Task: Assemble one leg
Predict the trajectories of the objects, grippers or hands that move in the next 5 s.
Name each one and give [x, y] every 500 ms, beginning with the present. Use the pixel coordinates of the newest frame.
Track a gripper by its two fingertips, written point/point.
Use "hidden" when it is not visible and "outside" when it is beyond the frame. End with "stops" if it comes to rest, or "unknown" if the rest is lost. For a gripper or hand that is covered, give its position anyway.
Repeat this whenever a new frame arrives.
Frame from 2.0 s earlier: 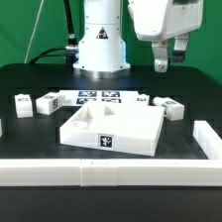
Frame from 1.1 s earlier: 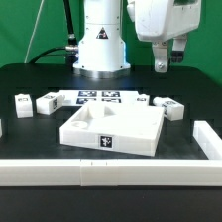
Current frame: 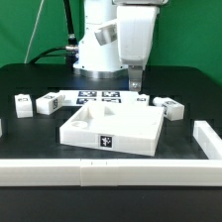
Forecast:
white square tabletop: [115, 127] [115, 127] [115, 127] [115, 127] [115, 127] [115, 130] [115, 131] [122, 135] [137, 138] [152, 140] [158, 142]
gripper: [136, 89]/[139, 81] [135, 90]/[137, 82] [123, 99]/[126, 89] [119, 107]/[123, 96] [117, 120]/[122, 107] [120, 116]/[122, 111] [121, 114]/[121, 113] [121, 117]/[121, 115] [135, 122]/[135, 121] [145, 125]/[144, 124] [145, 128]/[142, 121]

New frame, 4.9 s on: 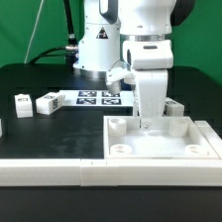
gripper: [145, 128]/[143, 121] [146, 131]/[141, 118] [148, 109]/[145, 99] [147, 99]/[149, 91] [145, 99]/[167, 93] [159, 99]/[186, 94] [163, 99]/[189, 92] [166, 99]/[190, 91] [162, 109]/[186, 100] [160, 115]/[183, 107] [167, 113]/[177, 109]

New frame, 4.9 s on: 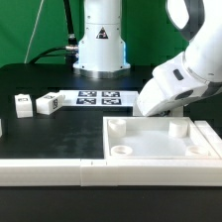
white table leg: [170, 108] [169, 95] [166, 73] [166, 76] [169, 78] [171, 85] [181, 87] [207, 97] [194, 103] [202, 113] [208, 122]
gripper: [166, 113]/[177, 109] [165, 96]/[176, 93] [162, 76]/[173, 73] [165, 79]/[177, 76] [165, 79]/[178, 76] [166, 81]/[180, 79] [162, 82]/[177, 81] [203, 92]/[220, 89] [187, 93]/[204, 93] [205, 104]/outside [205, 114]/[220, 112]

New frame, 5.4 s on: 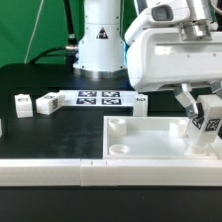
white table leg: [205, 123] [202, 125] [199, 127] [197, 129] [197, 129] [197, 129] [197, 129] [197, 129] [197, 129] [197, 129] [199, 128]
gripper: [201, 115]/[218, 113] [198, 121]/[214, 120] [196, 123]/[213, 121] [185, 125]/outside [179, 107]/[218, 102] [180, 101]/[219, 96] [189, 104]/outside [187, 110]/outside [179, 117]/outside [175, 122]/[219, 112] [187, 119]/[207, 114]

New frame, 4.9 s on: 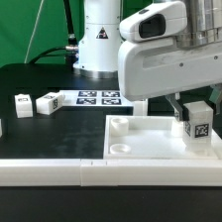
white table leg: [198, 128] [201, 128] [199, 128] [201, 129] [204, 129] [204, 129] [204, 129] [204, 129] [204, 130] stops
gripper: [187, 119]/[207, 114] [190, 118]/[211, 114] [190, 116]/[210, 117] [196, 115]/[210, 118] [196, 113]/[220, 119] [186, 114]/outside [182, 118]/outside [191, 117]/[217, 114] [194, 117]/[216, 117] [194, 116]/[213, 119] [193, 115]/[207, 121]

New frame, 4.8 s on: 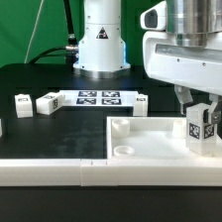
gripper: [193, 115]/[208, 120] [190, 114]/[212, 122] [183, 113]/outside [185, 117]/outside [188, 123]/outside [197, 122]/[215, 119] [191, 122]/[212, 123] [189, 122]/[210, 124] [189, 122]/[210, 124] [184, 121]/[219, 126] [182, 122]/outside

